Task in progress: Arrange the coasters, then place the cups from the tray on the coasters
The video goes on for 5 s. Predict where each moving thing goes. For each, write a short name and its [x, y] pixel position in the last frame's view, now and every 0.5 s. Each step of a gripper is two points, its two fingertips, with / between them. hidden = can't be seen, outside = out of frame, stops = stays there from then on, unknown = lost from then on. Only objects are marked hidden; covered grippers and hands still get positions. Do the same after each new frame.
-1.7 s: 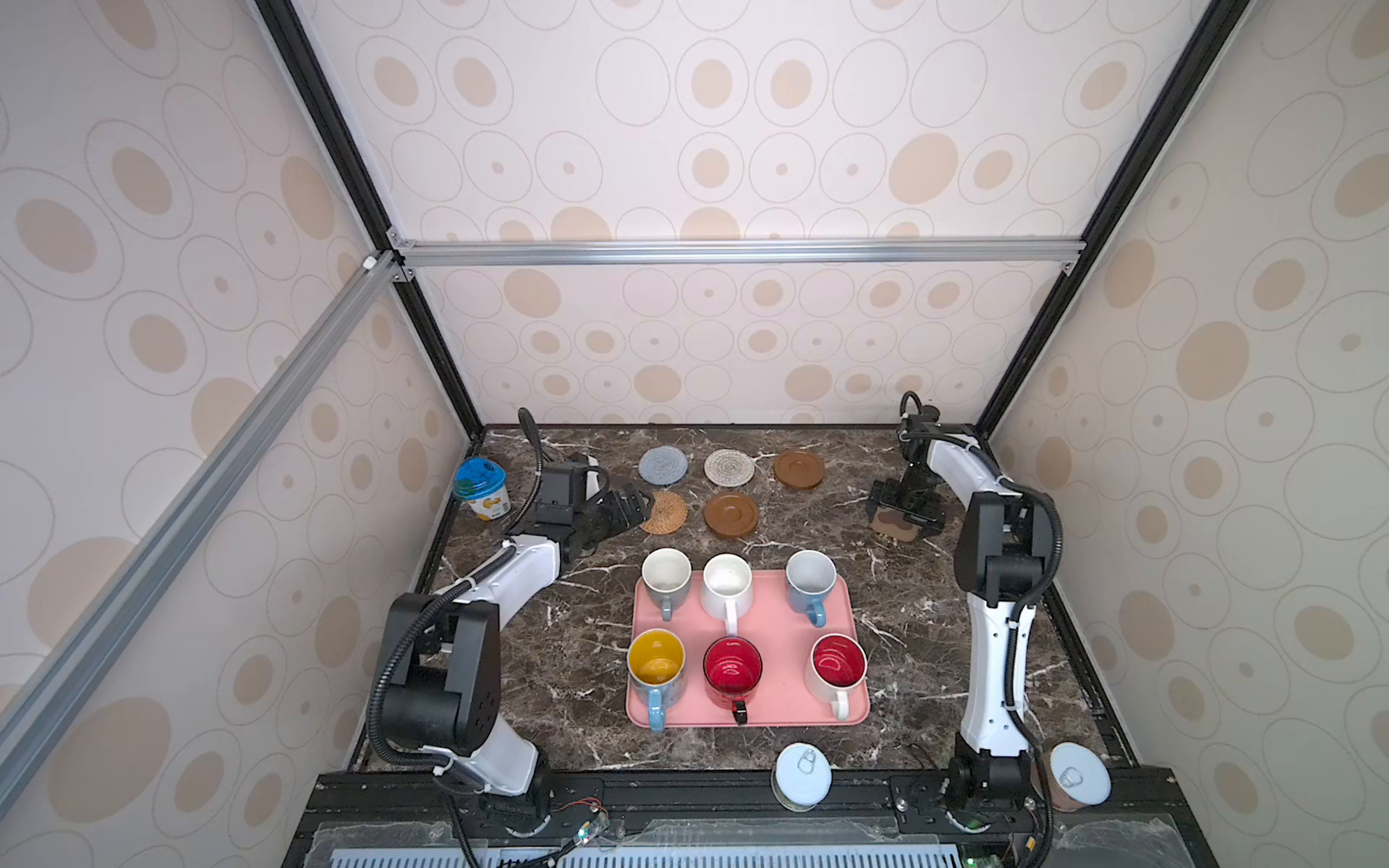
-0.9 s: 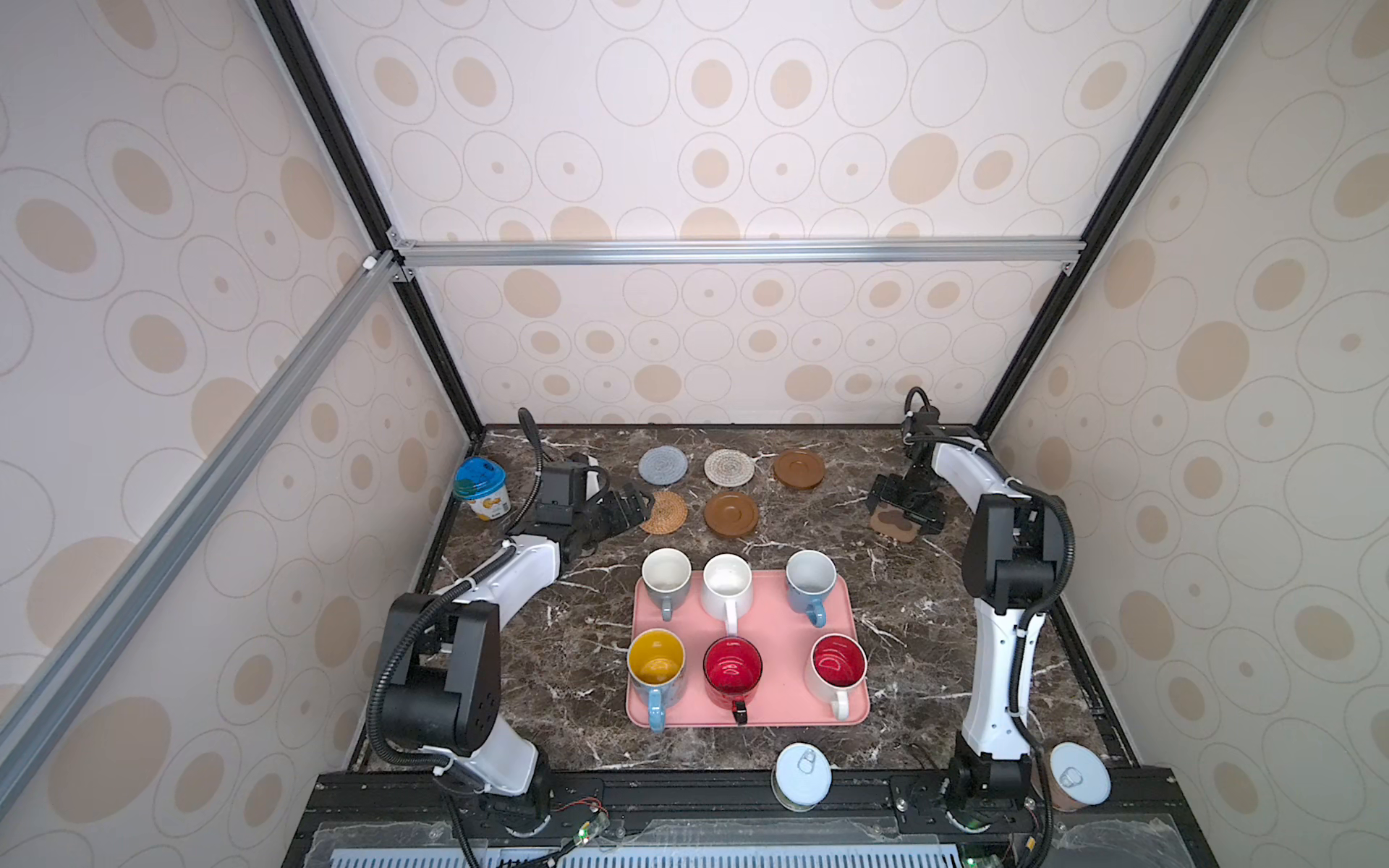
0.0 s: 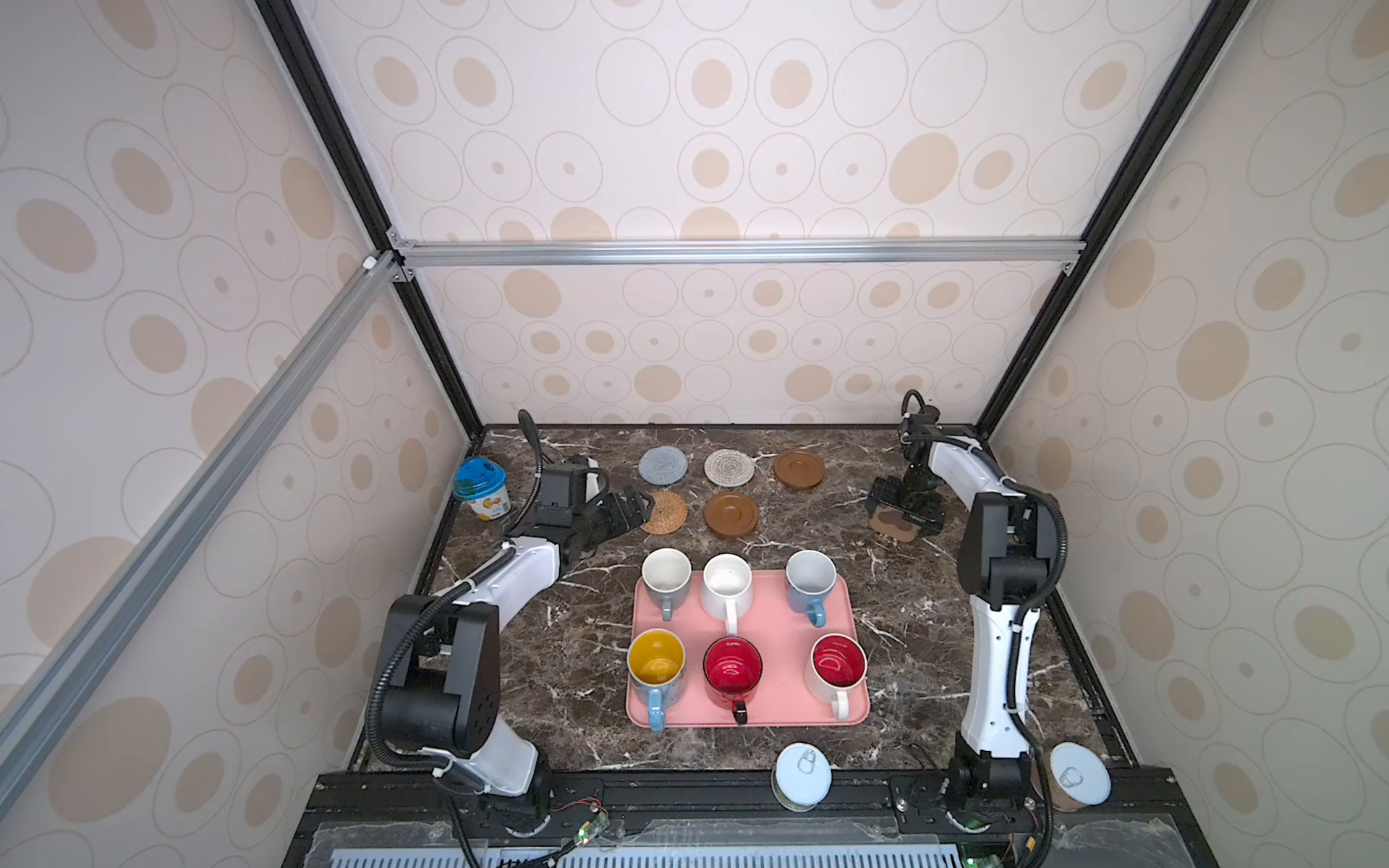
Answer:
brown paw-shaped coaster: [894, 523] [894, 523] [889, 525] [867, 533] [835, 538] [811, 531] [807, 528] stops
robot's right gripper: [876, 511]/[920, 530] [874, 511]/[918, 529] [869, 517]/[913, 530] [847, 531]/[892, 539] [808, 532]/[852, 535] [785, 530]/[831, 532] [778, 525]/[823, 529] [784, 524]/[828, 531] [805, 489]/[850, 498] [785, 481]/[824, 492] [780, 503]/[819, 515]

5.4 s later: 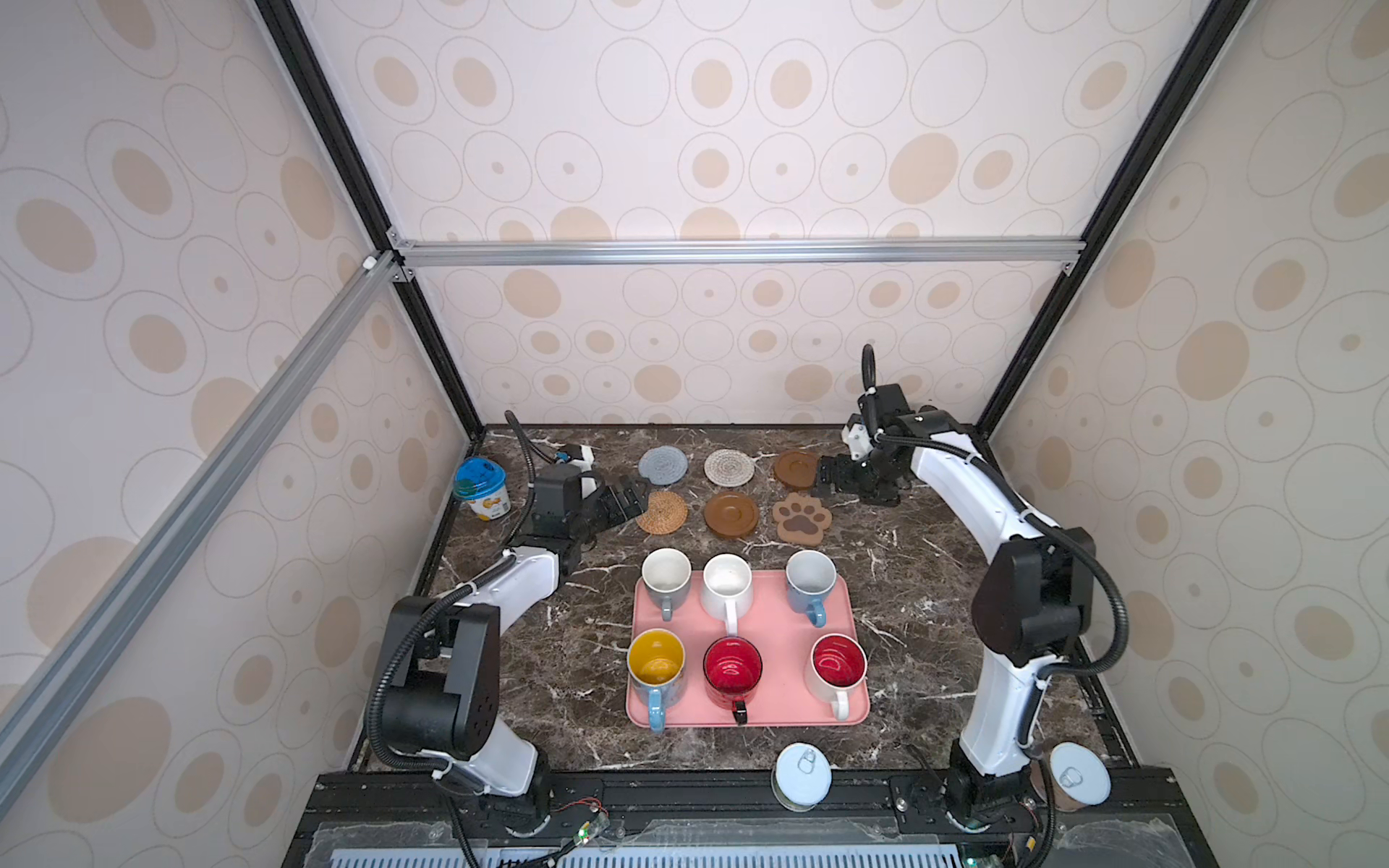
robot's left gripper: [609, 499]/[649, 483] [602, 481]/[648, 471] [611, 493]/[663, 490] [620, 503]/[676, 504] [626, 491]/[682, 491] [623, 504]/[678, 500] stops
robot's right gripper: [813, 490]/[859, 497] [836, 502]/[887, 509] [834, 527]/[889, 529] [809, 575]/[861, 571] [802, 603]/[852, 599] [798, 609]/[842, 606] [798, 612]/[833, 609] [803, 612]/[828, 609] [806, 614]/[820, 612] stops

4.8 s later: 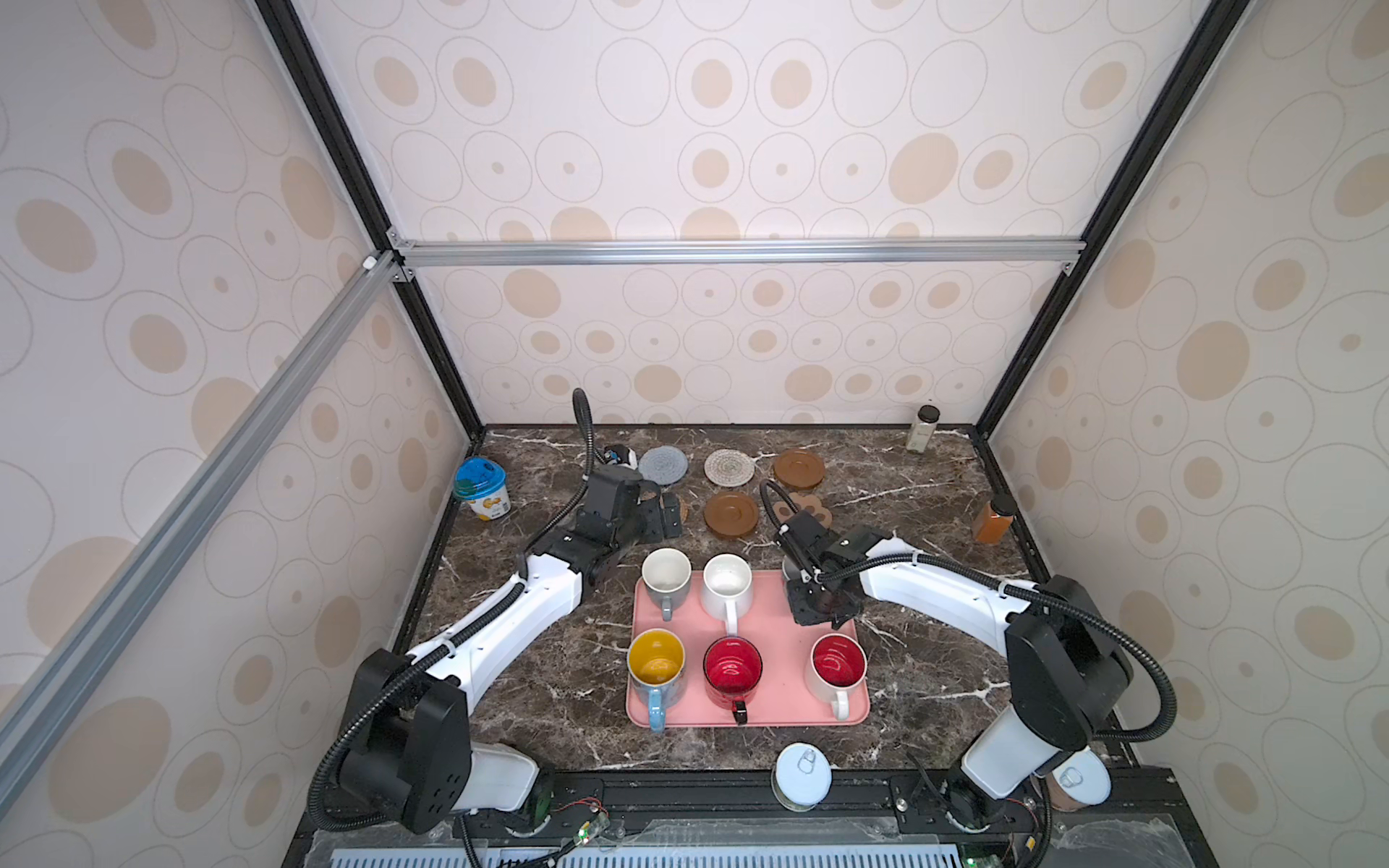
light blue mug: [805, 579] [803, 579] [796, 573] [786, 556] [780, 523] [791, 491] [798, 473] [806, 453] stops
robot's right gripper: [806, 612]/[814, 611] [806, 611]/[813, 610] [801, 609]/[808, 607] [793, 590]/[800, 587] [786, 558]/[792, 556] [807, 522]/[813, 520] [811, 498]/[816, 496] [818, 478]/[823, 476] stops

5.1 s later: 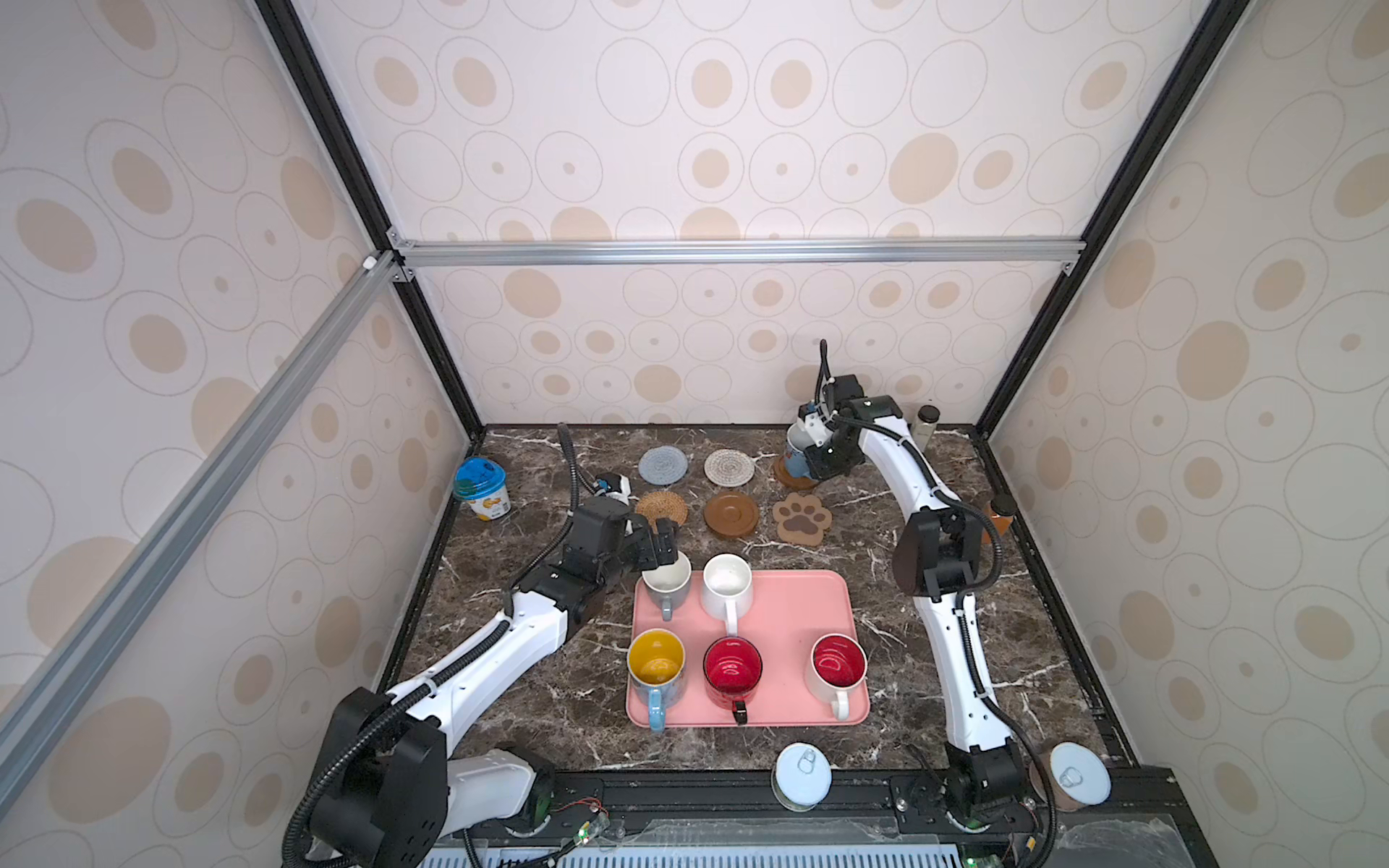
robot's right gripper: [814, 469]/[819, 467] [813, 468]/[822, 464] [817, 470]/[822, 468] [821, 469]/[826, 468] [821, 472]/[831, 468] [820, 472]/[826, 470] [818, 474]/[828, 470] [816, 474]/[837, 466] [828, 455]/[855, 446] [834, 499]/[864, 493] [751, 559]/[783, 554]

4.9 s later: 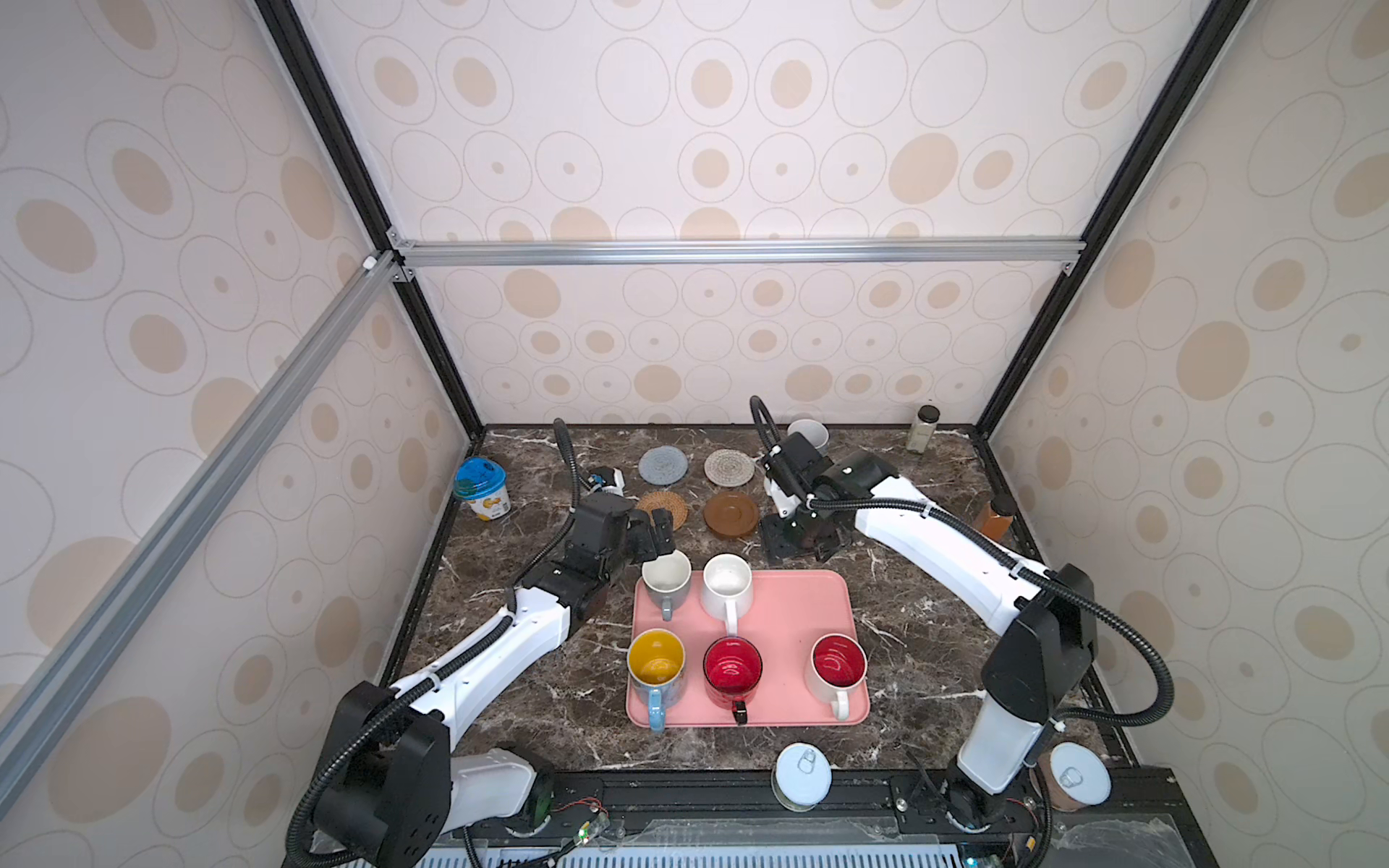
plain white mug: [727, 588] [727, 588] [727, 588] [727, 588] [731, 590] [734, 590] [736, 592] [736, 592] [737, 588] [738, 578] [739, 542]
robot's right gripper: [762, 554]/[793, 549] [725, 587]/[757, 581] [721, 605]/[751, 599] [725, 615]/[754, 609] [737, 613]/[757, 608] [743, 613]/[755, 609] [743, 616]/[752, 613] [744, 616]/[752, 613] [746, 611]/[754, 608] [748, 600]/[756, 597] [750, 565]/[758, 563]

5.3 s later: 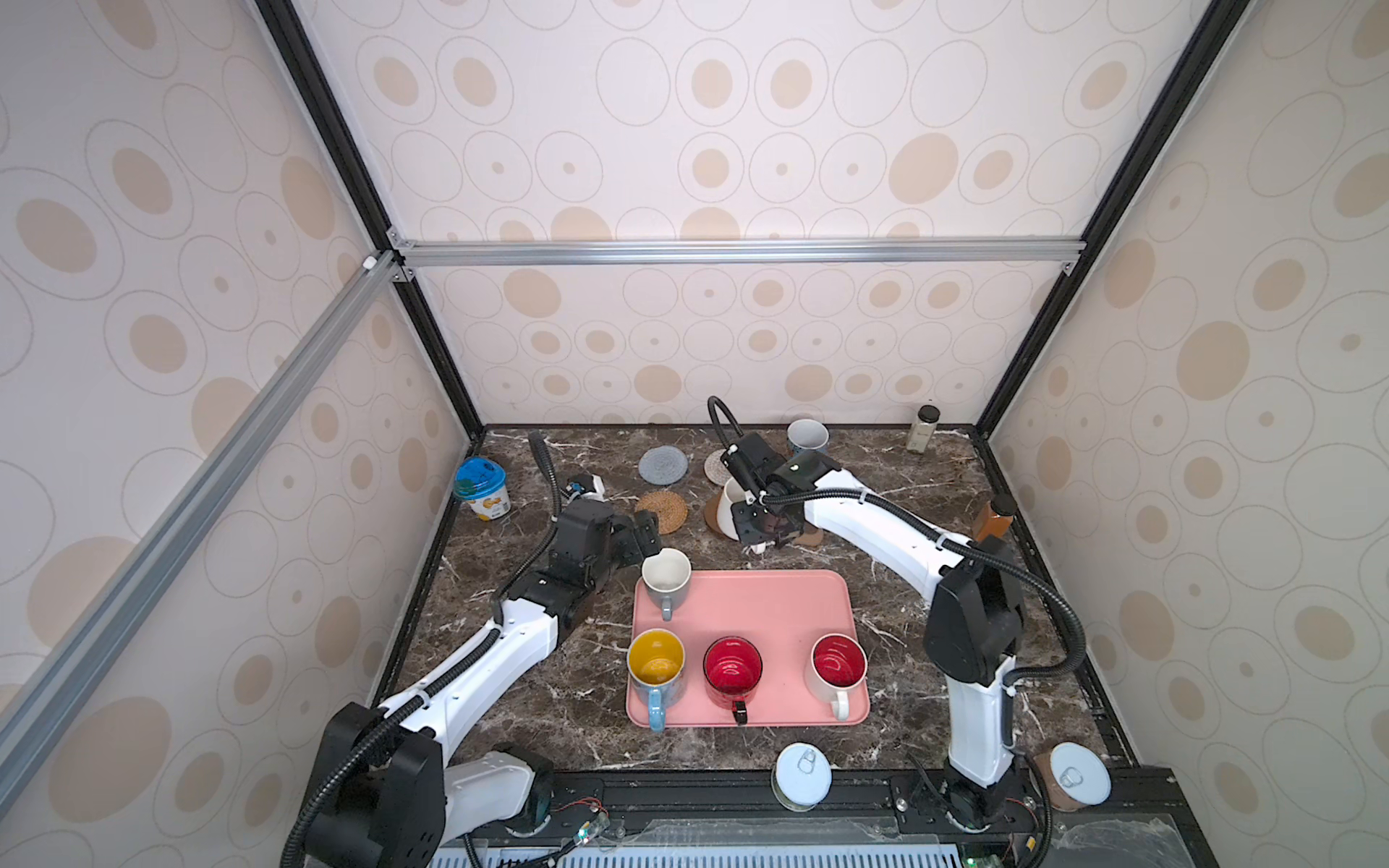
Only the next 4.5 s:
plain white mug: [740, 514] [740, 494] [740, 474] [740, 462] [737, 458] stops
robot's right gripper: [751, 528]/[759, 526] [752, 498]/[759, 496] [751, 482]/[758, 480] [750, 476]/[756, 474] [746, 470]/[752, 467] [743, 466]/[749, 464] [743, 469]/[749, 467] [739, 466]/[750, 461] stops

